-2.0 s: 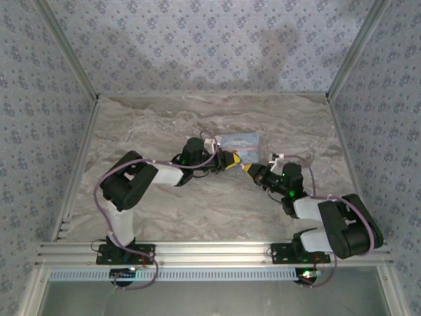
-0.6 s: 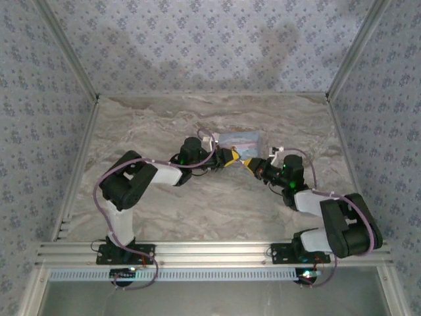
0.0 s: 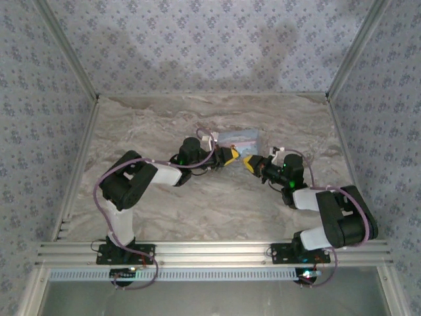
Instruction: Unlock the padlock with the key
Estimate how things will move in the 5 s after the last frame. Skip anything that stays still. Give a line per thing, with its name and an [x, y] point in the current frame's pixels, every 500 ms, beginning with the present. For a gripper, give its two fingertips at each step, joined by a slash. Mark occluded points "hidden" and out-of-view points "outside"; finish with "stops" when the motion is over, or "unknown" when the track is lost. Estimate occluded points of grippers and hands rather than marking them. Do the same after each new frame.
light blue cartoon tin box: [238, 147] [237, 147] [234, 145] [233, 147] [235, 151] [237, 156] stops
small blue padlock: [236, 155] [236, 155] [234, 155] [233, 159] [233, 164] [234, 170] stops
small metal key: [241, 159] [240, 159] [238, 160] [237, 163] [237, 169] [238, 177] [238, 178] hidden hidden hidden hidden
robot's left gripper: [237, 156]/[238, 155] [238, 157]/[238, 156] [236, 157]/[236, 156] [234, 157]/[235, 157] [234, 165]/[235, 165] [234, 172]/[235, 171] stops
robot's right gripper: [244, 160]/[244, 160] [242, 159]/[242, 159] [239, 159]/[239, 159] [237, 159]/[237, 159] [239, 165]/[241, 169] [248, 176]/[254, 179] [238, 180]/[248, 178] [234, 179]/[243, 176] [233, 177]/[241, 173] [235, 178]/[240, 175] [236, 178]/[238, 177]

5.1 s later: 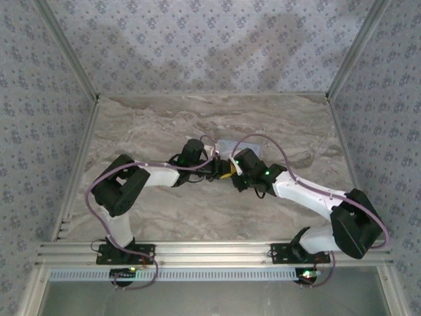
light blue cartoon tin box: [238, 157] [236, 158] [233, 158] [231, 157] [228, 155] [226, 152] stops
small blue padlock: [234, 170] [232, 174] [231, 178] [231, 178] [230, 174] [230, 171] hidden hidden hidden [228, 172] [229, 171]
robot's left gripper: [234, 172]/[235, 171] [227, 180]/[228, 180] [225, 182]/[229, 180] [219, 181]/[225, 179] [204, 171]/[213, 169] [192, 171]/[205, 168] [190, 172]/[203, 168] [189, 173]/[202, 170] [189, 173]/[202, 169] [186, 171]/[199, 167] [186, 171]/[198, 166]
robot's right gripper: [235, 179]/[238, 177] [234, 191]/[242, 188] [238, 186]/[245, 184] [240, 170]/[246, 169] [238, 164]/[247, 163] [234, 179]/[244, 177] [232, 184]/[241, 181] [230, 178]/[237, 176] [235, 177]/[238, 176] [234, 177]/[234, 177] [234, 178]/[234, 178]

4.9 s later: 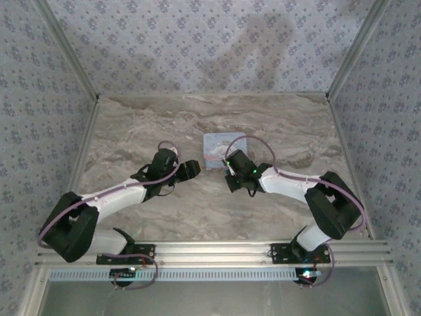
robot's left gripper: [186, 171]/[198, 167] [187, 171]/[199, 166] [187, 171]/[199, 166] [187, 171]/[199, 167] [186, 169]/[198, 164] [192, 161]/[204, 156] [195, 158]/[207, 153] [198, 155]/[210, 150] stops
robot's right gripper: [233, 178]/[233, 178] [233, 180]/[239, 177] [230, 177]/[237, 173] [232, 176]/[234, 175] [232, 177]/[232, 177] [233, 183]/[233, 183] [243, 179]/[243, 179] [239, 177]/[245, 174] [237, 176]/[244, 173] [239, 175]/[241, 174] [233, 176]/[234, 176]

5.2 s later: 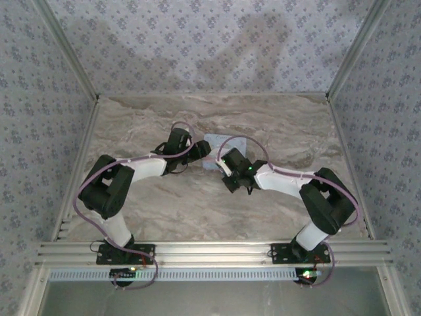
robot's left gripper: [197, 154]/[208, 148] [197, 152]/[209, 147] [198, 152]/[210, 147] [190, 150]/[202, 145] [174, 157]/[187, 152] [165, 171]/[178, 165] [163, 173]/[176, 167] [162, 174]/[175, 168] [147, 153]/[168, 146] [112, 157]/[136, 152] [114, 155]/[136, 151]
robot's right gripper: [230, 179]/[230, 178] [227, 176]/[228, 176] [222, 173]/[223, 173] [221, 173]/[222, 173] [243, 166]/[244, 166] [274, 170]/[275, 171] [272, 170]/[272, 170] [269, 166]/[276, 168] [283, 147]/[308, 154] [296, 147]/[320, 154] [286, 151]/[310, 154]

